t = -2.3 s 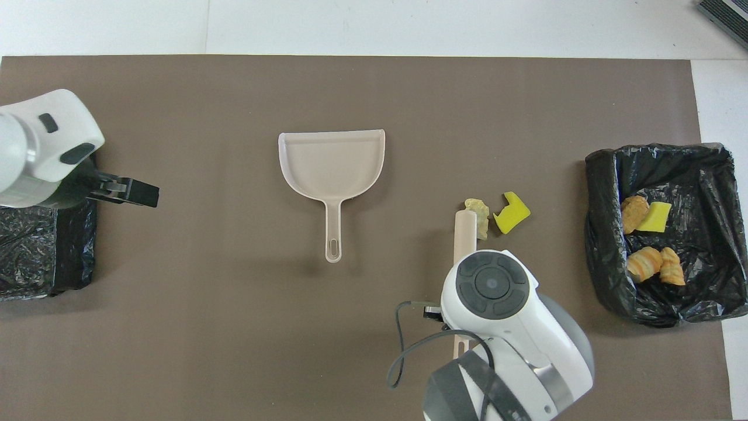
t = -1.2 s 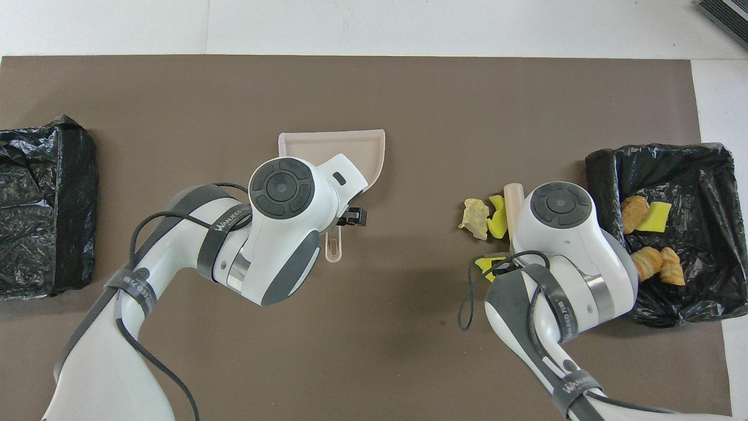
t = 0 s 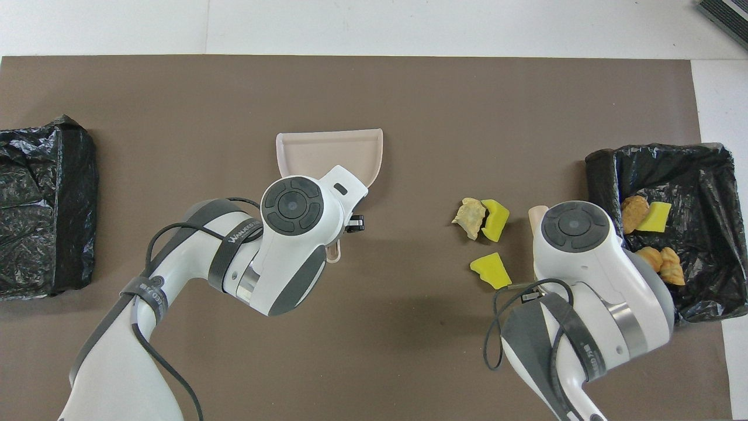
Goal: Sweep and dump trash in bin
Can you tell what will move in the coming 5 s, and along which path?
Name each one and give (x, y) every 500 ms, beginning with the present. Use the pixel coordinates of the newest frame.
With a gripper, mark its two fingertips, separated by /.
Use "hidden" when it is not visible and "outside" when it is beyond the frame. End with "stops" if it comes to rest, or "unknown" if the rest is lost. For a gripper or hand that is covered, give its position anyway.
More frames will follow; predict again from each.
beige dustpan: (330, 180) (302, 169) (293, 172) (295, 206) (305, 239) (307, 249) (304, 246) (302, 243) (305, 254) (312, 277) (310, 276)
beige hand brush: (547, 280) (511, 289) (466, 293) (472, 280) (516, 232) (482, 230) (409, 258) (412, 271) (427, 288) (413, 308) (387, 300)
croissant piece: (469, 216) (459, 215) (435, 202) (432, 184) (436, 179) (421, 183) (373, 202) (340, 210) (329, 224) (336, 245) (332, 245)
yellow sponge piece: (494, 219) (479, 220) (443, 215) (435, 206) (439, 203) (424, 215) (372, 240) (339, 252) (328, 268) (330, 292) (318, 295)
yellow sponge piece: (491, 270) (473, 271) (434, 272) (411, 272) (411, 272) (411, 272) hidden hidden (400, 276) (383, 277) (340, 275)
robot's left gripper: (340, 227)/(326, 228) (311, 216)/(297, 217) (253, 216)/(240, 209) (235, 234)/(229, 221) (246, 259)/(244, 244) (246, 267)/(244, 252) (245, 265)/(243, 251) (248, 261)/(245, 246) (240, 266)/(238, 251) (251, 290)/(250, 275) (253, 288)/(252, 273)
robot's right gripper: (568, 306)/(554, 307) (525, 311)/(512, 312) (462, 324)/(449, 325) (486, 311)/(472, 313) (548, 252)/(536, 258) (495, 245)/(484, 251) (422, 283)/(410, 286) (372, 304)/(360, 305) (477, 326)/(463, 327) (416, 338)/(404, 338) (373, 337)/(361, 336)

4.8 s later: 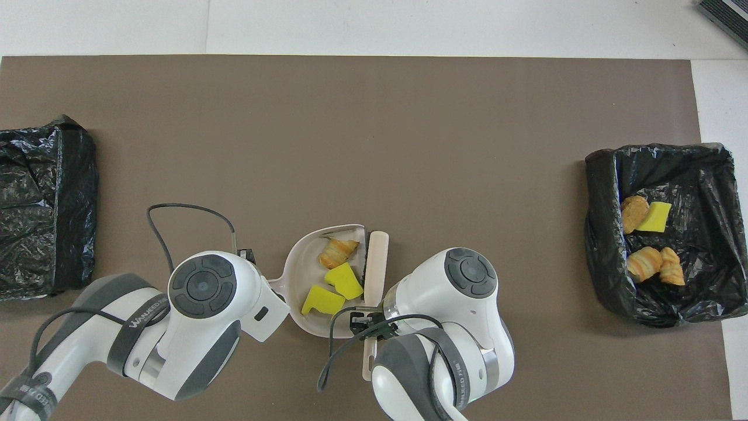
beige dustpan: (314, 282) (302, 265) (265, 236) (174, 194) (59, 200) (2, 215) (2, 198) hidden hidden hidden hidden
beige hand brush: (373, 305) (411, 292) (424, 305) (396, 320) (379, 332) stops
croissant piece: (338, 250) (322, 235) (288, 208) (207, 165) (95, 170) (8, 183) (2, 180) (9, 186) (9, 183) (9, 182) hidden
yellow sponge piece: (323, 301) (310, 285) (273, 258) (184, 219) (67, 226) hidden hidden hidden hidden hidden hidden
yellow sponge piece: (344, 280) (334, 269) (299, 242) (213, 201) (97, 207) (7, 222) (0, 228) stops
robot's left gripper: (253, 294)/(253, 279) (241, 280)/(240, 265) (197, 252)/(196, 236) (96, 202)/(97, 185) outside outside outside outside outside outside outside
robot's right gripper: (375, 335)/(363, 334) (409, 329)/(395, 330) (442, 345)/(427, 346) (403, 355)/(389, 355) (383, 361)/(370, 362) (386, 358)/(373, 358) (392, 356)/(364, 357) (397, 327)/(352, 328) (459, 240)/(414, 236) (572, 187)/(520, 181) (716, 209)/(650, 201)

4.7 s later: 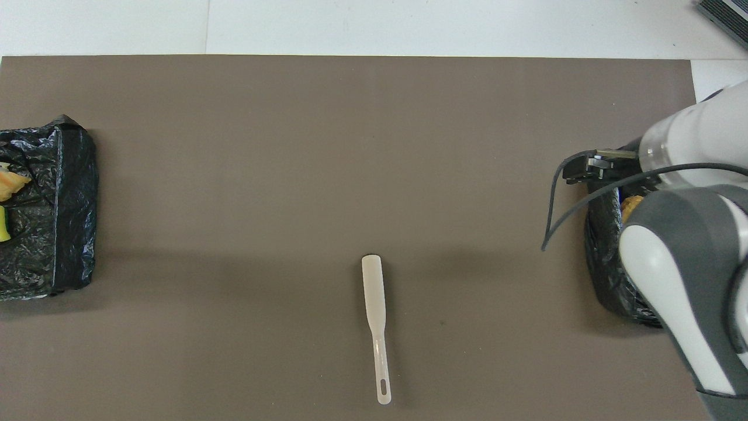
beige dustpan: hidden (57, 187) (136, 175) (230, 167) (327, 168) (365, 169) (369, 163) stops
robot's left gripper: outside outside (64, 222)/(53, 209) (201, 221)/(186, 214) (315, 214)/(300, 211) (374, 207)/(360, 207) (362, 180)/(317, 182) (259, 151)/(209, 150) (148, 161)/(95, 154) (115, 188)/(55, 180) (97, 193)/(34, 184)
robot's right gripper: (633, 185)/(575, 177) outside/(693, 225) outside/(688, 224) outside/(690, 224) outside/(690, 226) stops

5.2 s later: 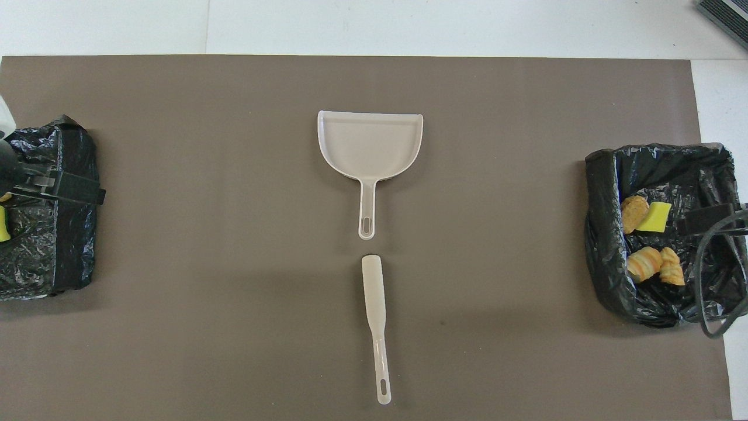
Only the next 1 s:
robot's left gripper: (97, 195)/(34, 186) (76, 198)/(11, 190) (71, 200)/(5, 193)

